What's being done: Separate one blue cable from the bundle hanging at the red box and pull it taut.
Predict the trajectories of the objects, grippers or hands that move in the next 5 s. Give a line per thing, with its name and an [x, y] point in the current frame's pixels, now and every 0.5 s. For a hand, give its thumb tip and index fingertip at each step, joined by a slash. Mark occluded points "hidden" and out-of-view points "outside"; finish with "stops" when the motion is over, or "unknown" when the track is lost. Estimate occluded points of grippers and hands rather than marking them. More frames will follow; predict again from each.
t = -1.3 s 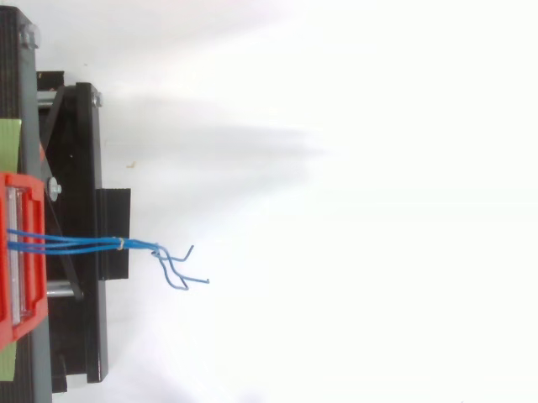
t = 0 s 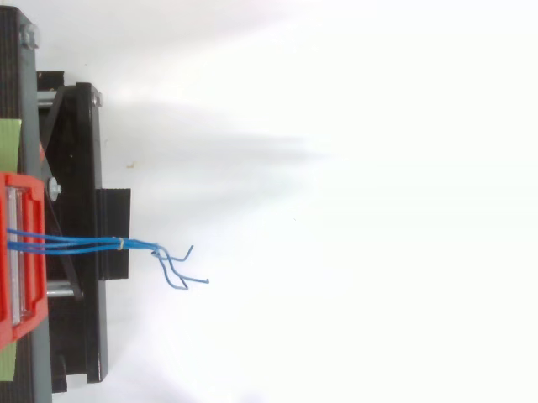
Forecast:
blue cable: [116, 245] [116, 245] [116, 245] [116, 245] [116, 246] [120, 249] [134, 254] [139, 232] [141, 204] [143, 204] [149, 198]
blue cable: [113, 241] [113, 241] [113, 241] [113, 241] [114, 242] [116, 244] [126, 247] [132, 229] [135, 207] [138, 208] [139, 203]
blue cable: [118, 248] [118, 248] [118, 248] [118, 248] [118, 249] [120, 252] [129, 257] [136, 241] [139, 220] [143, 219] [146, 214]
five-fingered robot hand: outside outside outside [214, 205]/[158, 170] [195, 257]/[137, 235] [181, 305]/[123, 294] [181, 313]/[134, 313] [181, 276]/[133, 282] [178, 235]/[136, 247] [167, 223]/[138, 244] [161, 212]/[139, 236]

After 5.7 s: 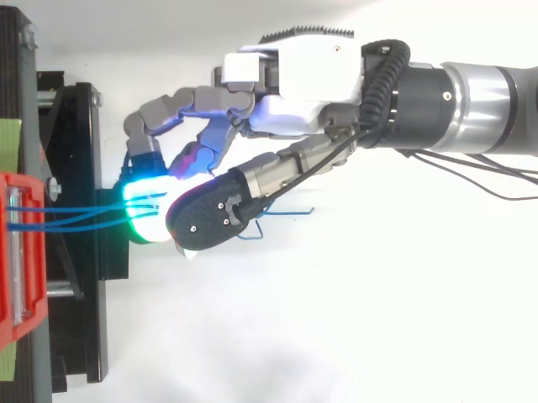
blue cable: [160, 196] [167, 198] [173, 197] [182, 198] [186, 200] [183, 195] [180, 198] [178, 202] [176, 207] [175, 209] [171, 209]
blue cable: [145, 207] [151, 217] [157, 221] [166, 227] [169, 222] [168, 202] [166, 205] [166, 205] [163, 200] stops
blue cable: [150, 214] [156, 224] [160, 230] [168, 235] [171, 236] [170, 210] [169, 214] [168, 218] [166, 222] stops
five-fingered robot hand: [165, 226]/[153, 237] [169, 233]/[156, 243] [174, 236]/[158, 244] [195, 245]/[169, 242] [196, 242]/[169, 242] [181, 216]/[164, 235] [184, 235]/[166, 237] [192, 252]/[166, 240] [177, 243]/[163, 242] [175, 259]/[160, 245] [165, 254]/[156, 244]

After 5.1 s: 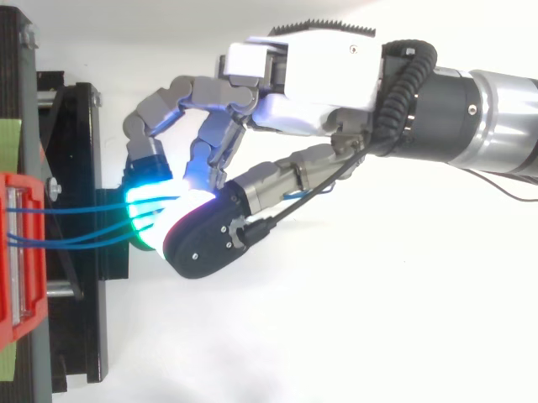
blue cable: [170, 208] [173, 211] [168, 221] [167, 225] [165, 235] [164, 242] [163, 245] [163, 248] [162, 249] [162, 251] [164, 256]
blue cable: [158, 200] [160, 202] [156, 214] [155, 217] [154, 226] [153, 233] [153, 237] [153, 239] [152, 240] [148, 248] [140, 266]
blue cable: [161, 222] [166, 224] [162, 235] [157, 252] [154, 274] [154, 275] [155, 277] [156, 279] stops
five-fingered robot hand: [162, 252]/[156, 243] [170, 278]/[156, 249] [152, 248]/[148, 256] [158, 278]/[148, 259] [166, 288]/[147, 266] [160, 278]/[138, 272] [163, 295]/[140, 273] [165, 307]/[141, 275] [156, 295]/[139, 276] [151, 292]/[140, 277] [166, 313]/[145, 280]

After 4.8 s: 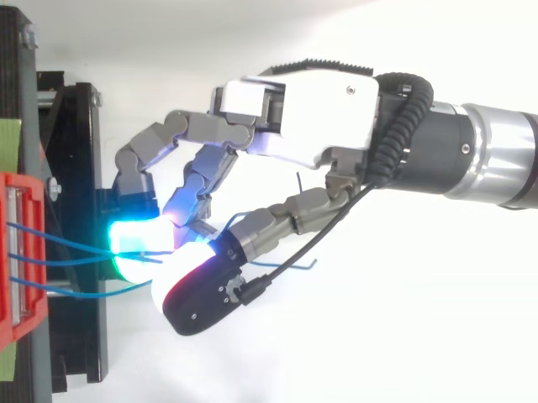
blue cable: [163, 253] [165, 262] [166, 263] [167, 262] [171, 259] [175, 254] [180, 249] [182, 250] [191, 245] [184, 240] [176, 240]
blue cable: [143, 259] [136, 277] [107, 295] [105, 290] [101, 293] [94, 301] [92, 304] [89, 303] [81, 296] [79, 290] [85, 283]
blue cable: [156, 279] [161, 285] [158, 284] [159, 284] [160, 284] [160, 283] [160, 280] [158, 282] [124, 284] [97, 278] [100, 281]
five-fingered robot hand: [161, 306]/[142, 277] [174, 323]/[150, 285] [165, 308]/[150, 285] [166, 310]/[150, 284] [182, 311]/[160, 280] [209, 312]/[178, 274] [217, 306]/[188, 269] [218, 312]/[186, 270] [203, 297]/[175, 269] [183, 278]/[168, 266] [187, 282]/[171, 264]

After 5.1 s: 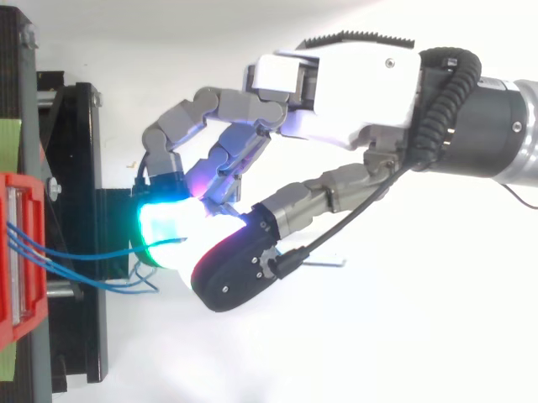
blue cable: [177, 240] [170, 242] [171, 247] [169, 249] [169, 251] [170, 252] [170, 250] [170, 249] [178, 250] [170, 252] [170, 255]
five-fingered robot hand: [189, 284]/[171, 264] [172, 262]/[170, 263] [187, 279]/[174, 266] [185, 283]/[175, 267] [187, 288]/[175, 269] [189, 290]/[175, 270] [186, 284]/[175, 269] [182, 279]/[176, 267] [183, 281]/[178, 269] [185, 281]/[181, 270] [185, 283]/[182, 272]

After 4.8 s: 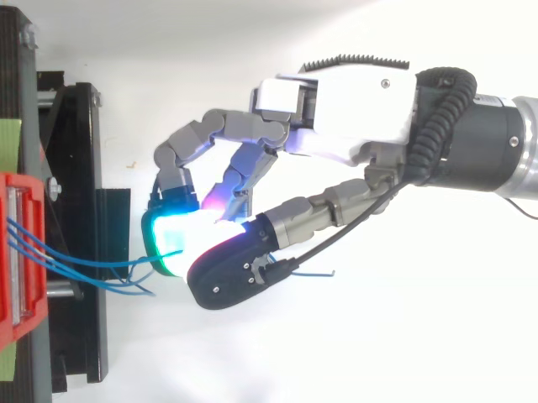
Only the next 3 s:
blue cable: [170, 254] [170, 257] [172, 262] stops

